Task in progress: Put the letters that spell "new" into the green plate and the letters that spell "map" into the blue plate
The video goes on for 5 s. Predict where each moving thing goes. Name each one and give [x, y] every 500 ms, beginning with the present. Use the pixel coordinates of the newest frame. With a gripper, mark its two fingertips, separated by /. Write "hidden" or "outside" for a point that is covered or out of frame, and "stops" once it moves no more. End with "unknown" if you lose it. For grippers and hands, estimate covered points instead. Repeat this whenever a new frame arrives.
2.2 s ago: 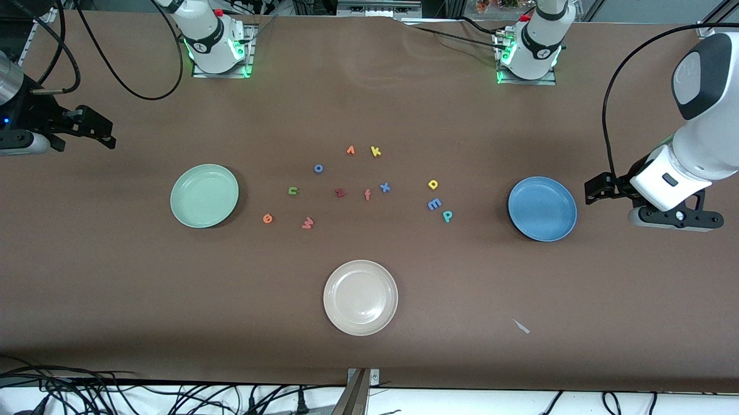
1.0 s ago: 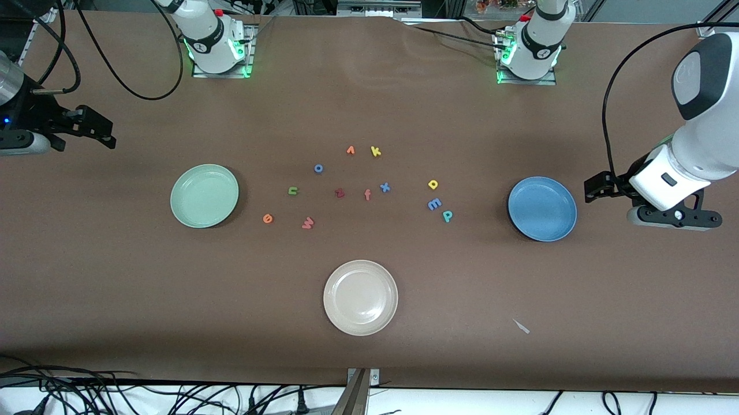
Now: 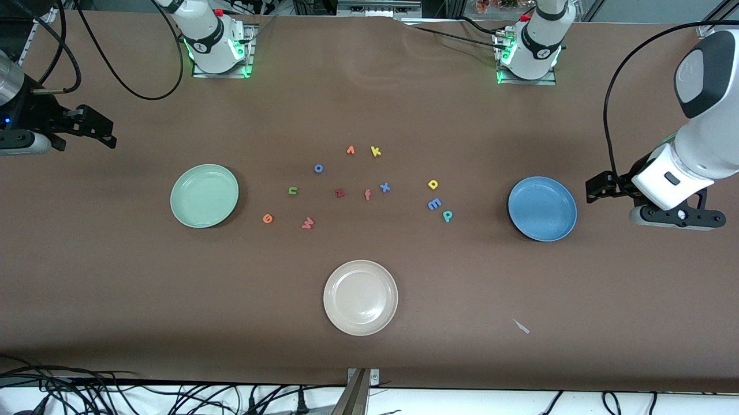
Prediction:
robot's right gripper: [66, 147]/[113, 144] [67, 147]/[113, 144] [67, 147]/[113, 144] [67, 146]/[113, 144] [67, 146]/[113, 144] [67, 146]/[113, 144] [67, 146]/[113, 144] [67, 146]/[113, 144] [68, 146]/[114, 143] [71, 149]/[117, 146] [95, 156]/[140, 151]

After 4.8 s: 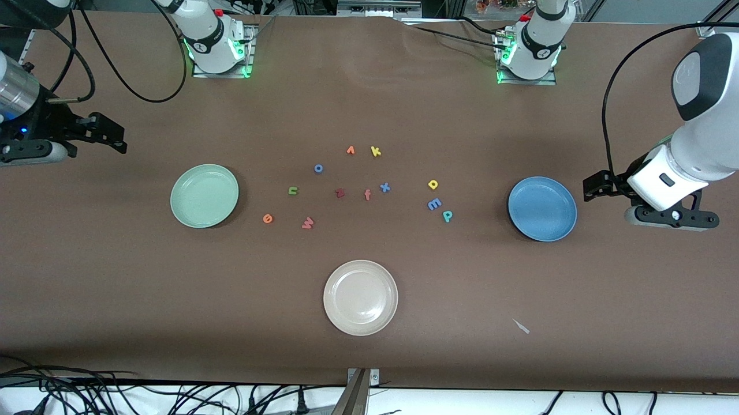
orange letter e: [268, 218] [268, 218] [268, 218] [268, 218] hidden hidden hidden hidden hidden [210, 196] [210, 196]
robot's left gripper: [586, 197]/[630, 201] [586, 197]/[629, 201] [585, 197]/[628, 201] [578, 198]/[620, 203] [558, 200]/[598, 206] [557, 200]/[597, 207] [557, 200]/[597, 207] [550, 201]/[590, 207] [513, 203]/[549, 202] [480, 204]/[512, 195] [452, 220]/[476, 203]
robot's right gripper: [78, 153]/[124, 149] [120, 167]/[162, 163] [195, 185]/[230, 197] [240, 203]/[265, 221] [256, 212]/[271, 225] [263, 216]/[271, 224] [246, 214]/[254, 219] [200, 200]/[208, 205] [203, 191]/[217, 199] [234, 179]/[253, 201] [279, 178]/[289, 201]

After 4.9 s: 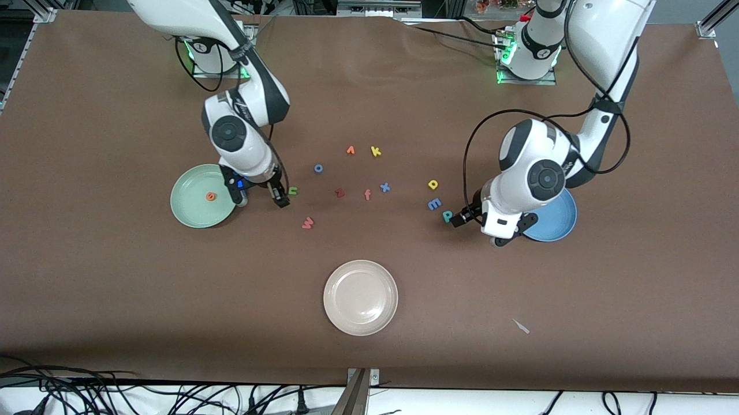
green letter n: [293, 191] hidden hidden hidden [216, 182] [217, 181] hidden [217, 181] [217, 181] [217, 181] hidden
robot's left gripper: [454, 219]/[479, 203] [443, 220]/[467, 204] [443, 218]/[466, 203] [442, 219]/[462, 205] [438, 217]/[456, 205] [437, 217]/[454, 206] [438, 219]/[451, 210] [441, 217]/[448, 213] [446, 213]/[454, 209] [490, 203]/[499, 200] [528, 204]/[538, 202]
robot's right gripper: [275, 178]/[285, 201] [287, 179]/[294, 200] [290, 189]/[293, 199] [263, 187]/[267, 195] [210, 183]/[215, 190] [208, 173]/[218, 184] [224, 178]/[246, 200] [272, 205]/[296, 223] [290, 216]/[312, 231] [300, 220]/[311, 227] [282, 219]/[290, 223]

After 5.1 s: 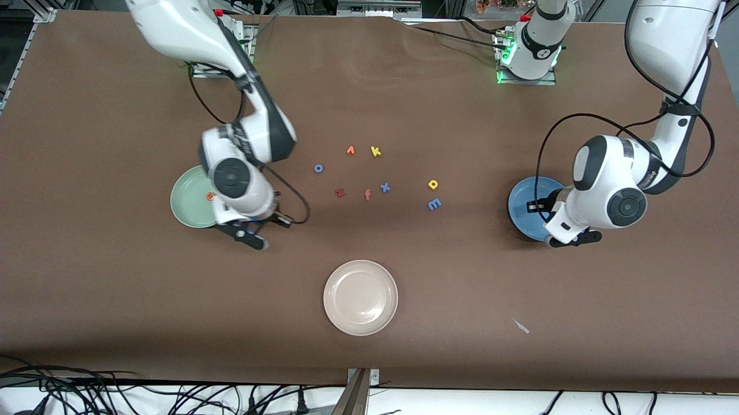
robot's left gripper: [533, 204]/[542, 202] [551, 205]/[561, 204] [541, 210]/[565, 209] [495, 202]/[526, 198] [455, 192]/[485, 184] [437, 188]/[464, 180] [433, 187]/[460, 179] [424, 189]/[450, 181] [427, 189]/[447, 182] [424, 188]/[442, 182] [425, 191]/[441, 185]
robot's right gripper: [267, 216]/[275, 220] [168, 194]/[177, 196] [177, 192]/[185, 194] [164, 194]/[191, 198] [120, 199]/[158, 202] [76, 192]/[120, 192] [70, 146]/[112, 147] [66, 144]/[110, 145] [72, 152]/[114, 153] [61, 151]/[103, 153] [59, 151]/[102, 154]

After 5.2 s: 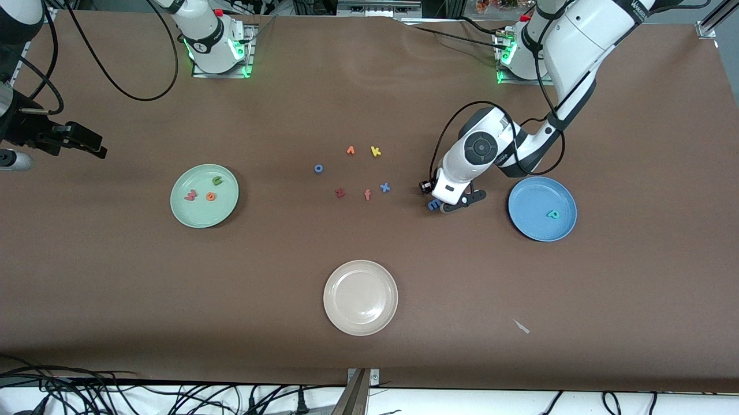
robot's left gripper: [425, 191]/[441, 185] [425, 190]/[440, 184] [425, 190]/[438, 184] [427, 188]/[435, 185] [427, 188]/[435, 185] [434, 191]/[441, 187] [465, 194]/[474, 191] [531, 202]/[540, 200] [539, 203]/[553, 202] [510, 205]/[540, 203] [456, 204]/[486, 204]
robot's right gripper: [61, 152]/[103, 154] [63, 155]/[105, 158] [66, 160]/[108, 162] [68, 161]/[110, 163] stops

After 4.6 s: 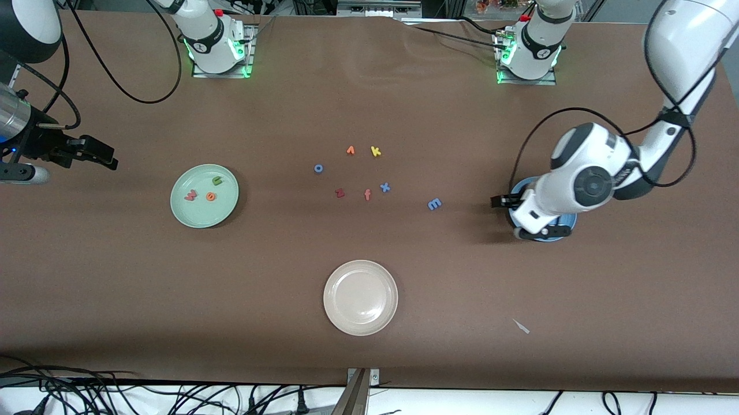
robot's left gripper: [496, 203]/[527, 201] [453, 206]/[483, 205] [444, 207]/[473, 207] [429, 206]/[458, 205] [424, 210]/[450, 201] [422, 211]/[445, 201] [423, 209]/[437, 202] [425, 208]/[436, 203] [463, 210]/[475, 205] [523, 205]/[536, 203] [535, 205]/[555, 203]
robot's right gripper: [72, 164]/[114, 166] [72, 164]/[113, 166] [74, 165]/[115, 167] [74, 165]/[116, 167] [74, 166]/[116, 166] [74, 166]/[116, 166] [74, 166]/[116, 166] [73, 166]/[115, 166] [73, 166]/[115, 166] [71, 165]/[113, 165] [52, 155]/[95, 156]

